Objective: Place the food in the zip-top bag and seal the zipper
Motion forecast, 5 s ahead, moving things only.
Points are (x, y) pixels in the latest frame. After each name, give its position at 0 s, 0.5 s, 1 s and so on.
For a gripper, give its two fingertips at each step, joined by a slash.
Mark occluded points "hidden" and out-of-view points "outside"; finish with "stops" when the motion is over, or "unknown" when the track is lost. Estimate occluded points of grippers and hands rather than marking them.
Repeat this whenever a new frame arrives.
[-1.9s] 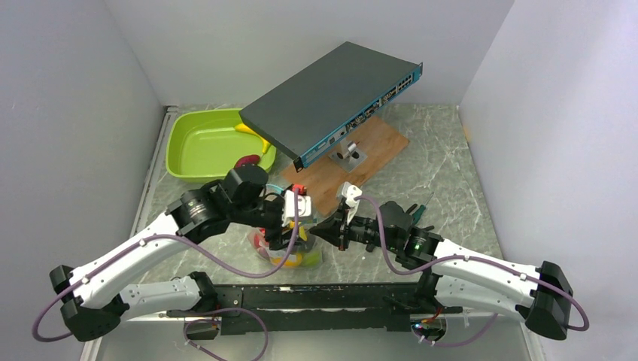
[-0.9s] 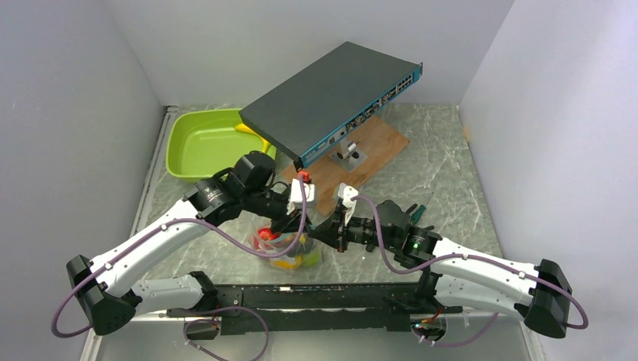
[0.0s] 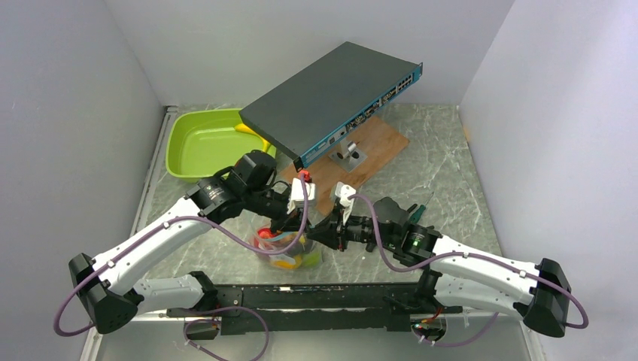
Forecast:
robot's left gripper: (310, 230)/(310, 230) (310, 227)/(310, 227) (304, 218)/(304, 218) (307, 223)/(307, 225) (305, 218)/(305, 230) (305, 222)/(305, 224) (306, 222)/(306, 225) (307, 220)/(307, 221) (307, 221)/(307, 221) (302, 223)/(302, 223) (301, 225)/(301, 225)
robot's right gripper: (307, 234)/(308, 231) (308, 226)/(308, 226) (319, 221)/(319, 220) (308, 236)/(313, 222) (305, 228)/(306, 225) (305, 232)/(305, 227) (306, 228)/(306, 227) (306, 223)/(306, 223) (308, 223)/(309, 222) (311, 226)/(311, 225) (304, 232)/(310, 215)

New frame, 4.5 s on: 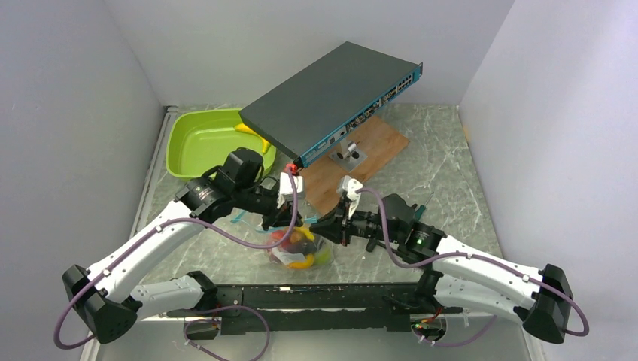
clear zip-top bag with toy food: (293, 242) (293, 243) (293, 243) (293, 243) (293, 241) (312, 243) (320, 240) (321, 239) (321, 234) (325, 216) (327, 210)
robot's left gripper: (302, 223)/(302, 223) (301, 225)/(301, 225) (300, 224)/(300, 224) (300, 224)/(300, 224) (303, 221)/(303, 221) (288, 225)/(288, 225) (276, 226)/(276, 226) (271, 230)/(271, 230) (255, 208)/(270, 231) (208, 199)/(231, 214) (207, 204)/(228, 217)
robot's right gripper: (309, 228)/(311, 224) (304, 232)/(311, 215) (305, 232)/(311, 215) (302, 229)/(303, 226) (315, 219)/(315, 219) (338, 213)/(338, 212) (355, 209)/(355, 208) (356, 209)/(356, 209) (352, 204)/(352, 204) (366, 187)/(367, 187) (365, 182)/(393, 183)

